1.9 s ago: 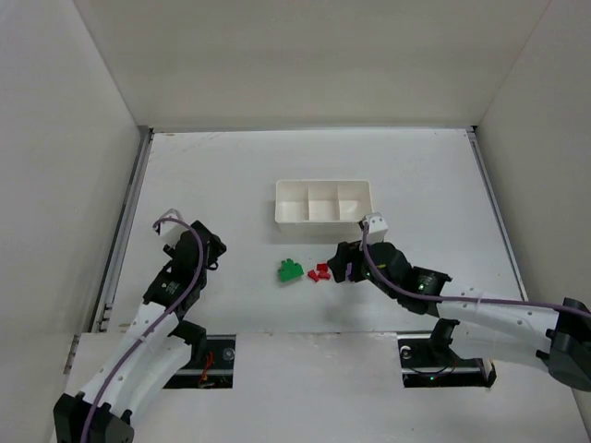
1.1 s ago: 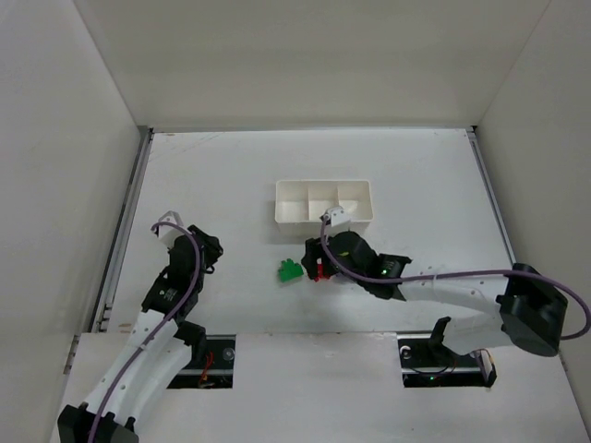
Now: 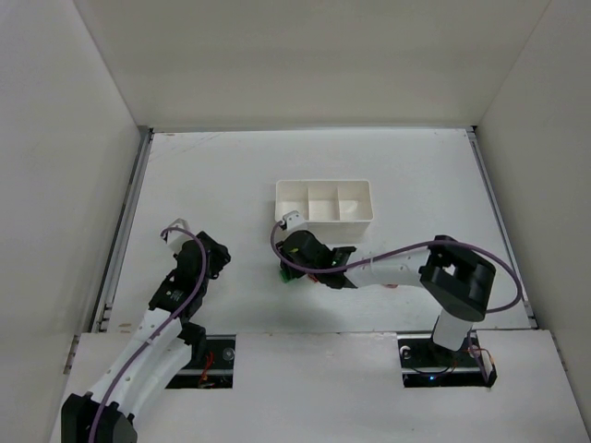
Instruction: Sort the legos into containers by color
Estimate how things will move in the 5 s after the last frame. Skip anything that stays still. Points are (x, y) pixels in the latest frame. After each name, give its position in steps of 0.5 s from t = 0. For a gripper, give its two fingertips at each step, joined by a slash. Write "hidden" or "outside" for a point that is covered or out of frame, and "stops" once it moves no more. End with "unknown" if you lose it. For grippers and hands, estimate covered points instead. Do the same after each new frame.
green rectangular lego brick: (292, 270) (290, 235) (283, 225) (282, 225) (282, 224) (282, 224) (275, 223) (278, 223) (307, 206) (336, 202) (324, 210)
small green lego brick: (285, 275) (283, 236) (275, 226) (275, 227) (274, 228) (274, 228) (269, 228) (271, 233) (268, 239) (289, 245) (295, 255)
green stepped lego piece: hidden (295, 226) (289, 230) (288, 232) (288, 234) (288, 234) (281, 231) (281, 238) (278, 244) (298, 254) (303, 267)
thin green lego plate: hidden hidden hidden hidden hidden hidden hidden (273, 239) (271, 244) (290, 252) (296, 263)
robot's left gripper: (212, 255)/(224, 247) (235, 238)/(250, 231) (268, 235)/(287, 238) (267, 229)/(286, 231) (273, 228)/(285, 230) (272, 227)/(285, 229) (275, 228)/(286, 229) (276, 235)/(286, 237) (273, 243)/(283, 245) (294, 253)/(303, 257) (299, 263)/(305, 267)
robot's right gripper: (282, 264)/(292, 259) (288, 213)/(297, 213) (279, 215)/(288, 218) (278, 218)/(286, 222) (279, 217)/(286, 221) (278, 216)/(285, 220) (273, 217)/(280, 220) (280, 216)/(287, 220) (309, 200)/(317, 204) (337, 199)/(346, 202) (326, 199)/(338, 202)

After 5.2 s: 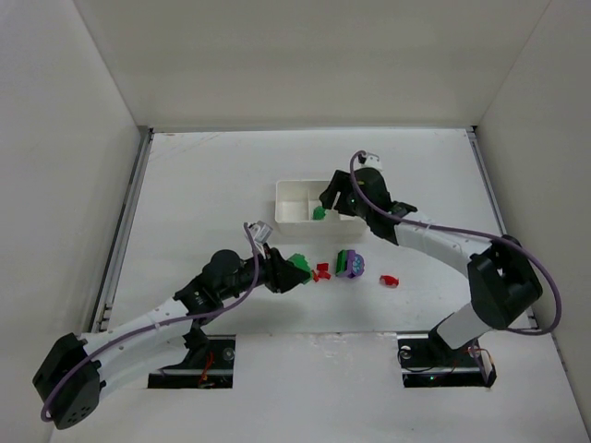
green rectangular lego brick: (319, 213) (328, 201) (326, 201) (326, 201) (326, 201) (326, 201) (326, 201) hidden (326, 201) stops
small green lego brick: (297, 259) (296, 255) (296, 258) (299, 264) (299, 264) (305, 257) (312, 238) (321, 212) (327, 216) stops
green stepped lego piece: (306, 273) (307, 271) (307, 275) (310, 281) (309, 280) (303, 273) (291, 261) (292, 249) (291, 235) (292, 228) (293, 229)
thin green lego plate: (298, 268) (299, 263) (299, 267) (300, 272) (300, 270) (295, 260) (283, 250) (283, 239) (281, 226) (281, 220) (282, 220)
robot's left gripper: (303, 269)/(309, 273) (306, 265)/(309, 270) (307, 270)/(308, 274) (310, 276)/(311, 280) (310, 275)/(311, 279) (305, 265)/(307, 269) (291, 254)/(293, 257) (290, 242)/(294, 243) (288, 229)/(291, 228) (290, 223)/(292, 221) (291, 222)/(291, 220)
robot's right gripper: (322, 196)/(341, 200) (313, 236)/(323, 228) (308, 264)/(307, 246) (297, 265)/(296, 254) (297, 261)/(296, 255) (303, 251)/(303, 245) (306, 234)/(307, 230) (323, 194)/(330, 196) (325, 186)/(340, 190) (301, 232)/(307, 232) (295, 234)/(298, 234)

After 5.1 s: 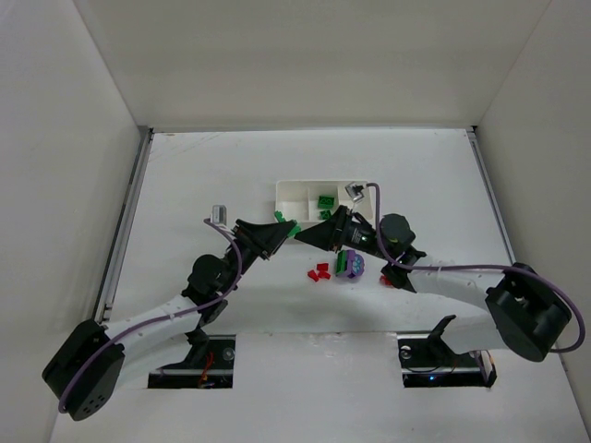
green stepped lego piece: (294, 229) (293, 231) (293, 231) (295, 227) (295, 228) (295, 230) (303, 224) (322, 203) (323, 201) (326, 206) (328, 206)
thin green lego plate: (282, 220) (282, 222) (283, 222) (287, 219) (287, 220) (286, 221) (286, 226) (287, 234) (298, 224) (314, 204) (322, 206)
robot's left gripper: (292, 224)/(293, 221) (294, 228)/(294, 225) (293, 228)/(294, 225) (283, 223)/(286, 220) (284, 221)/(287, 218) (287, 219)/(289, 217) (282, 222)/(284, 221) (282, 227)/(287, 226) (293, 217)/(300, 216) (311, 195)/(319, 194) (317, 189)/(327, 189)
robot's right gripper: (295, 235)/(297, 235) (294, 234)/(296, 234) (295, 232)/(296, 233) (298, 229)/(299, 229) (298, 231)/(299, 231) (297, 232)/(298, 233) (306, 224)/(306, 225) (322, 200)/(327, 202) (318, 198)/(331, 200) (352, 207)/(362, 209) (358, 232)/(374, 237)

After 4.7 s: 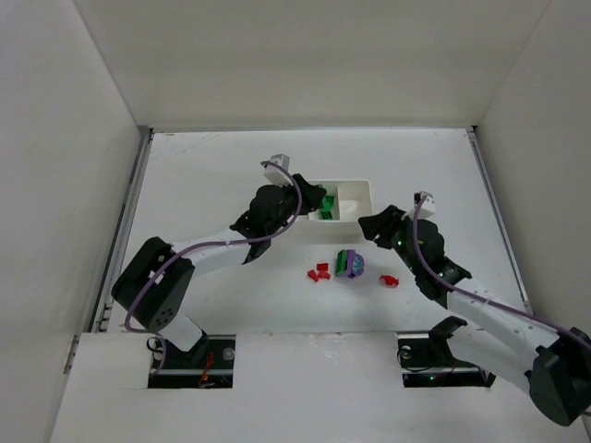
thin green lego plate: (321, 195) (322, 212) (317, 217) (317, 217) (317, 217) (317, 217) (317, 217) (317, 217) (317, 217) hidden (317, 217)
rounded purple lego with blue flower: (356, 265) (356, 265) (356, 265) (356, 265) (356, 265) (356, 265) (356, 265) (356, 265) (357, 264) (352, 257) (331, 241)
purple and green lego stack: (344, 263) (344, 263) (344, 263) (344, 263) (344, 263) (344, 263) hidden hidden hidden (339, 252) (320, 239)
robot's left gripper: (316, 191)/(324, 190) (315, 188)/(328, 188) (312, 200)/(326, 200) (318, 257)/(333, 257) (332, 267)/(348, 268) (338, 262)/(357, 267) (337, 263)/(353, 268) (336, 264)/(354, 270) (337, 264)/(354, 270) (336, 262)/(350, 266) (310, 236)/(323, 236)
robot's right gripper: (359, 218)/(371, 222) (353, 241)/(373, 245) (345, 263)/(370, 266) (362, 243)/(378, 249) (358, 251)/(377, 257) (367, 241)/(386, 251) (364, 242)/(383, 252) (359, 245)/(378, 253) (359, 243)/(378, 251) (359, 242)/(378, 251) (340, 229)/(355, 232)

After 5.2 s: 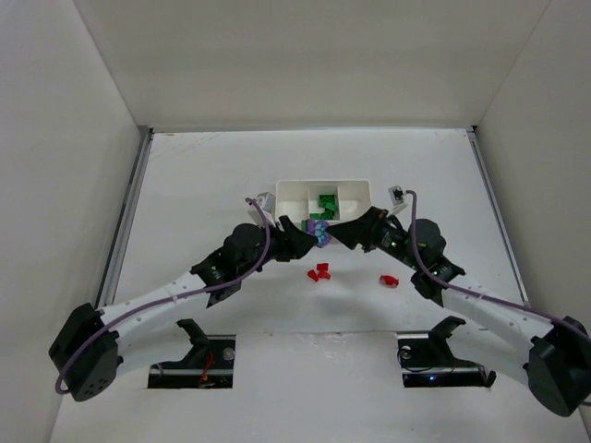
rounded purple lego with blue flower: (321, 234) (314, 235) (316, 232) (321, 222) (319, 208) (305, 202) (298, 201) (294, 202) (292, 201) stops
purple and green lego stack: (308, 232) (301, 233) (298, 234) (294, 232) (286, 231) (276, 234) (269, 232) (258, 227) (251, 223) (247, 219) (240, 214)
robot's left gripper: (304, 238)/(316, 238) (296, 240)/(306, 239) (296, 241)/(307, 240) (288, 238)/(298, 236) (287, 239)/(298, 237) (272, 242)/(282, 239) (265, 239)/(276, 236) (254, 234)/(264, 230) (249, 232)/(259, 228) (248, 231)/(258, 227) (240, 224)/(250, 219)
robot's right gripper: (327, 228)/(339, 228) (314, 229)/(322, 230) (310, 231)/(314, 232) (322, 220)/(325, 221) (324, 202)/(330, 204) (299, 200)/(307, 202) (292, 197)/(299, 198) (288, 199)/(296, 201) stops

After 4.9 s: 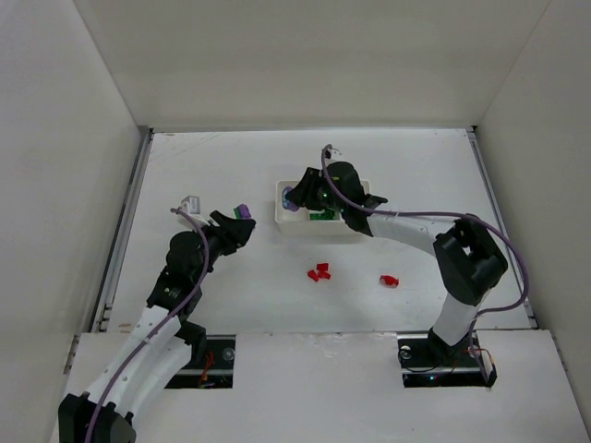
rounded purple lego with blue flower: (290, 198) (323, 197) (361, 197) (360, 200) (352, 204) (331, 201) (301, 195) (297, 213) (289, 215) (289, 215) hidden
purple and green lego stack: (243, 215) (226, 206) (212, 197) (208, 198) (206, 198) (205, 200) (212, 206) (231, 208) (264, 214) (276, 226) hidden
robot's left gripper: (242, 225)/(252, 220) (219, 215)/(229, 207) (213, 209)/(223, 200) (209, 211)/(219, 202) (207, 211)/(218, 201) (206, 211)/(217, 202) (214, 217)/(224, 209) (232, 217)/(241, 210) (265, 223)/(272, 220) (274, 234)/(284, 234) (272, 233)/(285, 234)
robot's right gripper: (287, 196)/(295, 197) (359, 179)/(368, 181) (362, 193)/(370, 196) (362, 195)/(370, 198) (354, 200)/(362, 202) (331, 199)/(339, 200) (299, 191)/(308, 192) (289, 191)/(307, 193) (295, 193)/(310, 192) (286, 216)/(301, 211) (271, 222)/(288, 217)

